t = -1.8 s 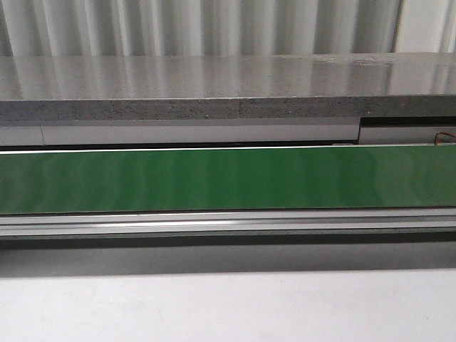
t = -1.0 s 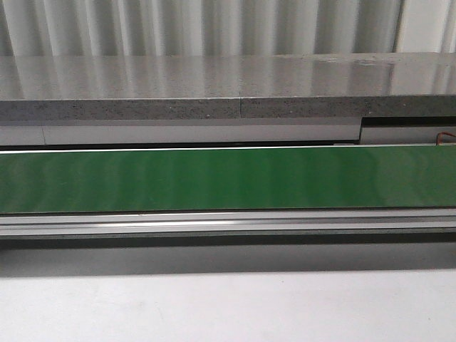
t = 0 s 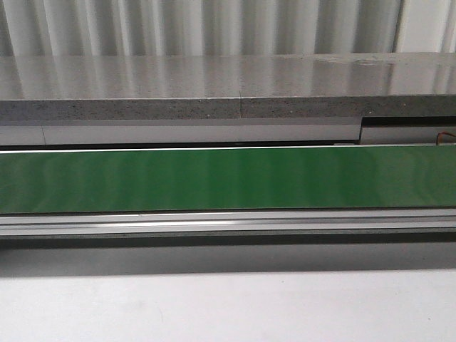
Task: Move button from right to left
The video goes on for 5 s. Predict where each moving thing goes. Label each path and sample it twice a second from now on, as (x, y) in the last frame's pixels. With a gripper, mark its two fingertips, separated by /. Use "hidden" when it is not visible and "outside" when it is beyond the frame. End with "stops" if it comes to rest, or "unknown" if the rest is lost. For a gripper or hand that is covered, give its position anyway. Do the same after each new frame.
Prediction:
yellow push button with blue base: hidden hidden hidden hidden hidden hidden hidden hidden hidden (455, 158) (445, 159)

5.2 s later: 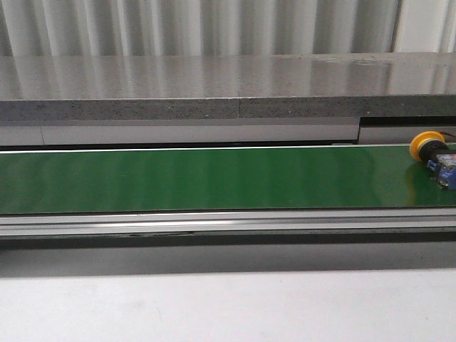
yellow push button with blue base: (438, 160) (414, 161) (390, 162) (363, 162) (335, 163) (309, 163) (282, 164) (255, 165) (228, 165) (201, 166) (172, 166)
robot's left gripper: outside outside outside outside outside outside outside outside outside outside (10, 119)/(72, 99)

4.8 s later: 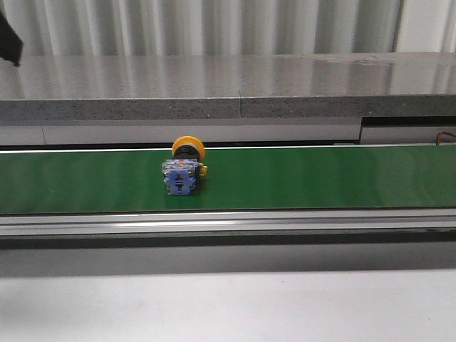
yellow push button with blue base: (184, 166) (155, 167) (125, 168) (95, 161) (68, 131) hidden hidden hidden hidden hidden hidden
robot's left gripper: outside/(16, 77) (78, 140)/(136, 125) (100, 162)/(156, 155) (105, 191)/(139, 189) (33, 118)/(58, 120) outside outside outside outside outside outside

